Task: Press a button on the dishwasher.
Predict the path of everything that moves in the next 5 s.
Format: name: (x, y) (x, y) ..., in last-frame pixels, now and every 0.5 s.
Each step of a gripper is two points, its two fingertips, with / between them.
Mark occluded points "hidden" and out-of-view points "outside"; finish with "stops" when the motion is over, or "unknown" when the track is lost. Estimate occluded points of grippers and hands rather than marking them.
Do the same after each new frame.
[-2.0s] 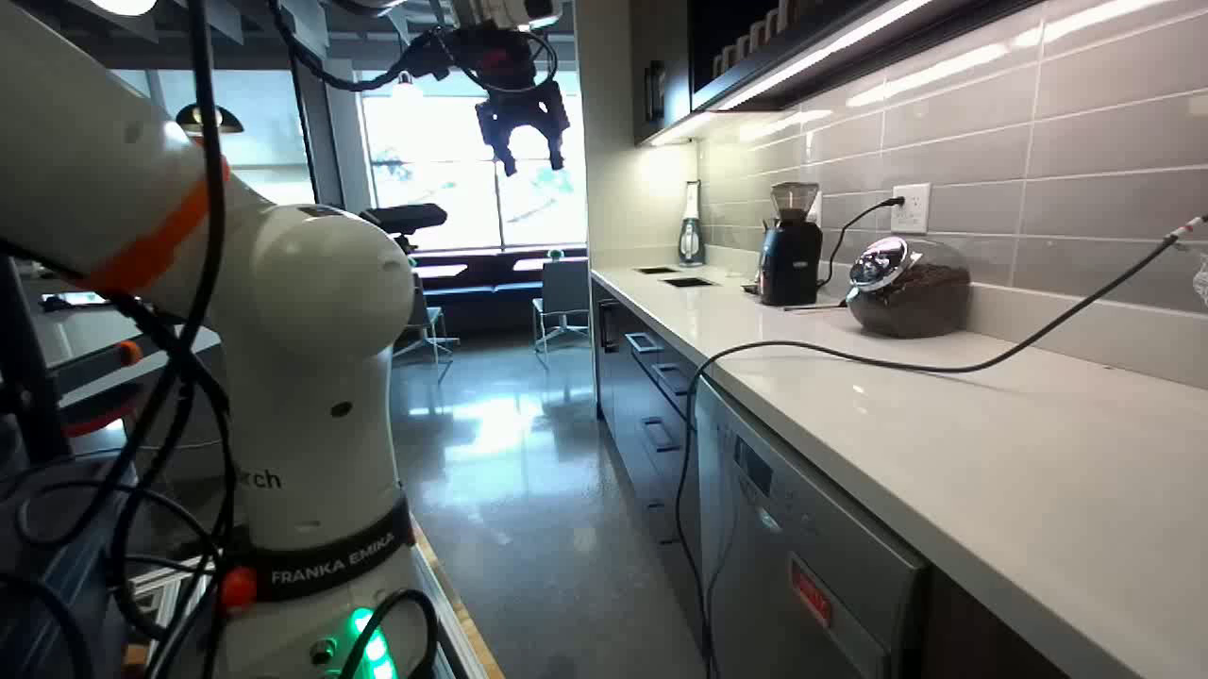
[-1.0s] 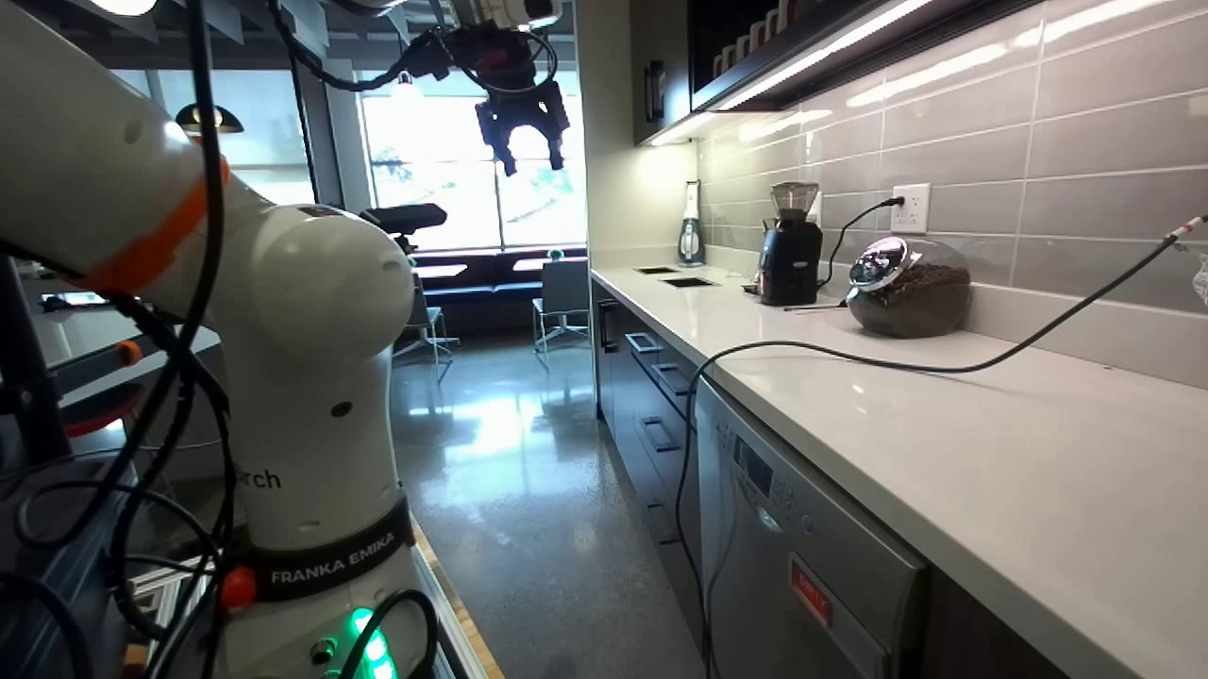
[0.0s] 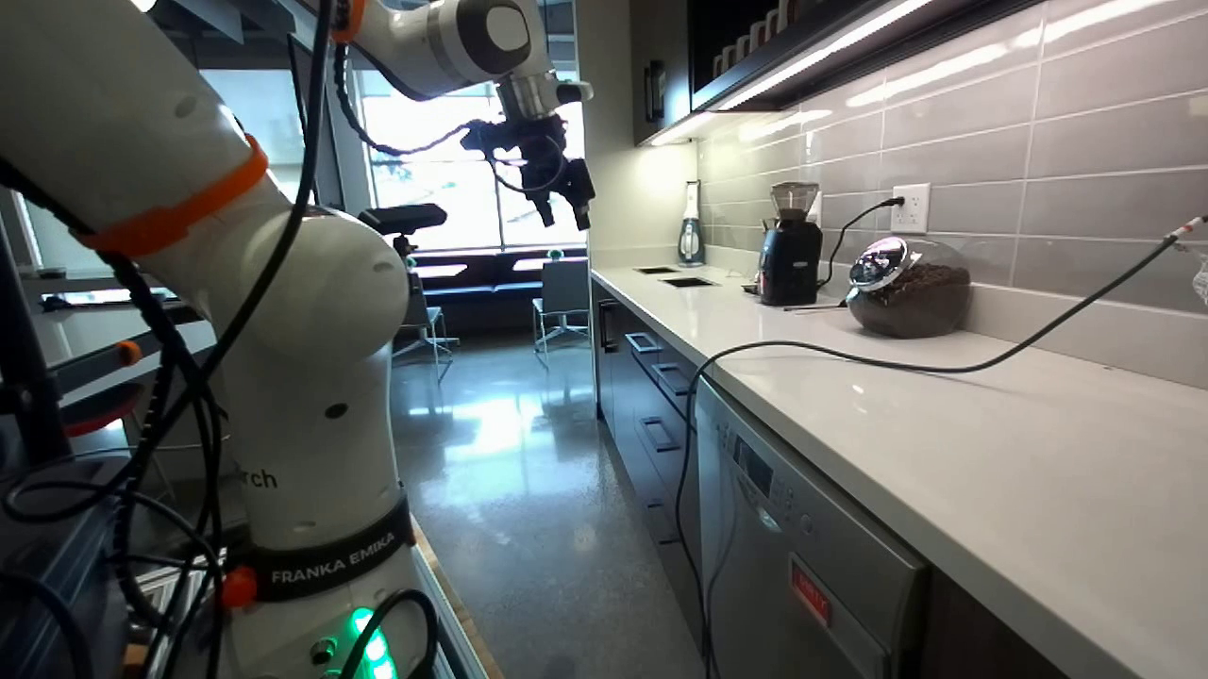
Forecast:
gripper: (586, 231)/(553, 229) (588, 232)/(556, 230) (602, 244)/(573, 245) (605, 289)/(588, 294) (609, 334)/(591, 327) (610, 361)/(592, 350) (613, 361)/(595, 350) (633, 391)/(610, 377) (657, 421)/(632, 402) (691, 427)/(664, 410) (696, 429)/(669, 411)

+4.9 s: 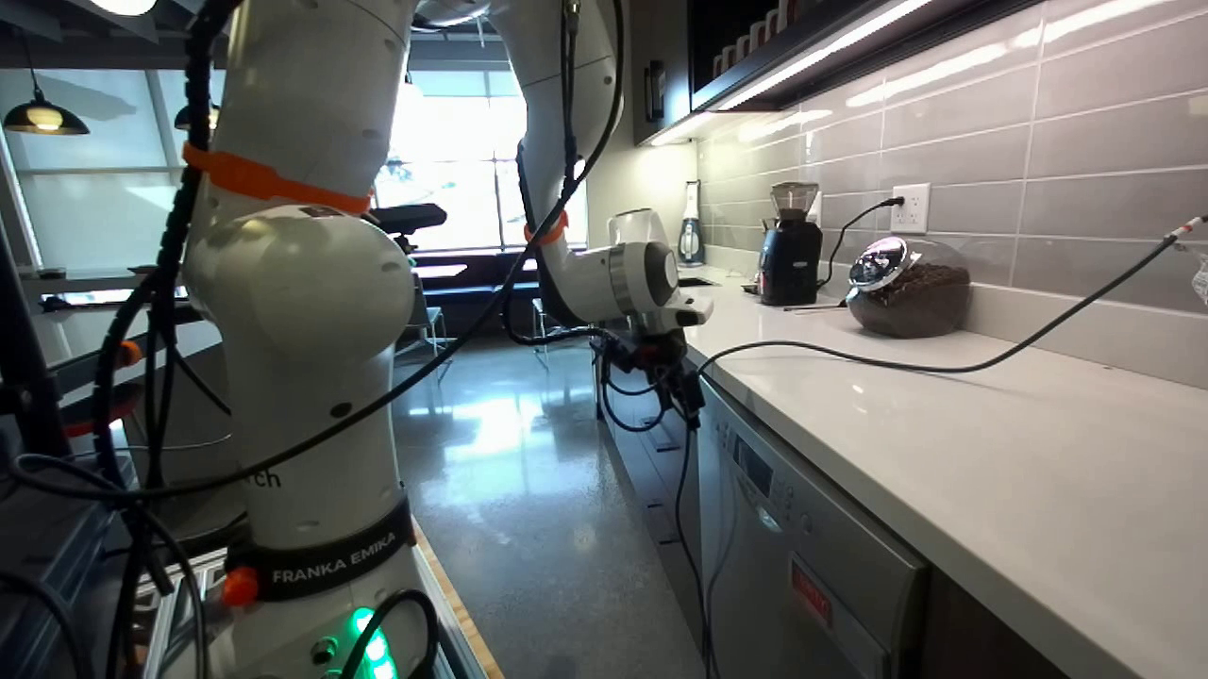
gripper: (695, 428)/(669, 410) (699, 440)/(675, 423) (704, 446)/(695, 439) (706, 446)/(706, 446) (711, 447)/(711, 447) (720, 450)/(720, 450) stops

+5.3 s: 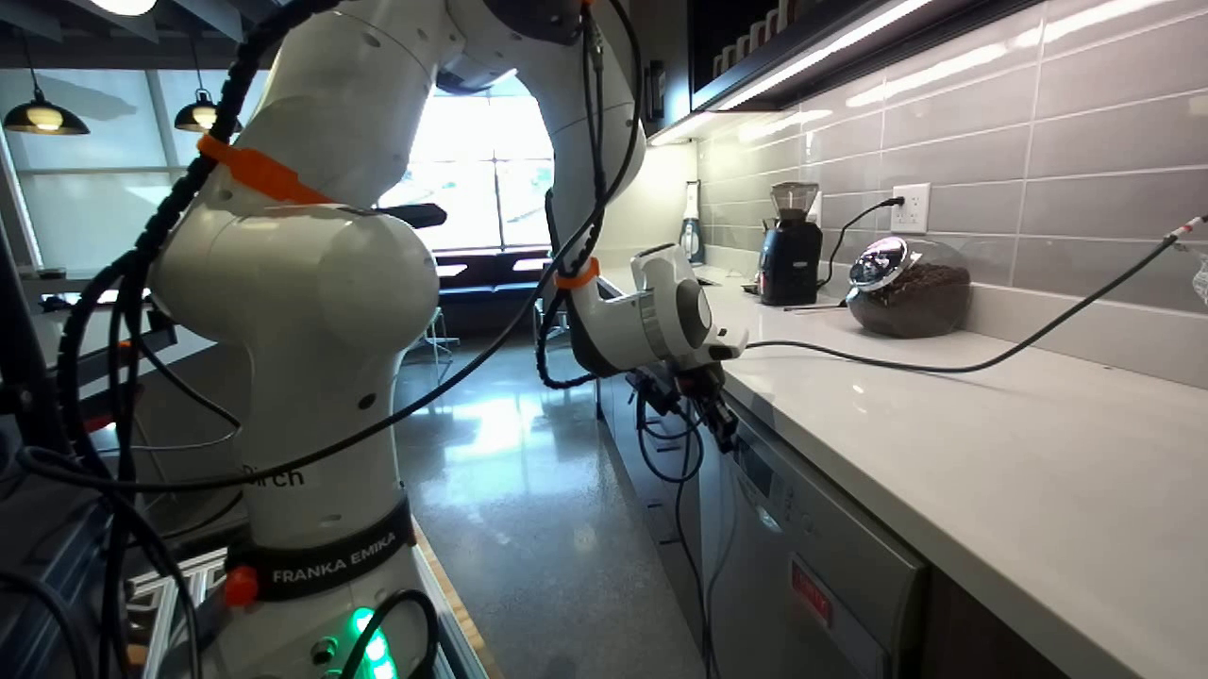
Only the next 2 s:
gripper: (727, 450)/(727, 450) (720, 451)/(720, 451) (701, 459)/(689, 447) (684, 455)/(661, 433) (674, 425)/(650, 406)

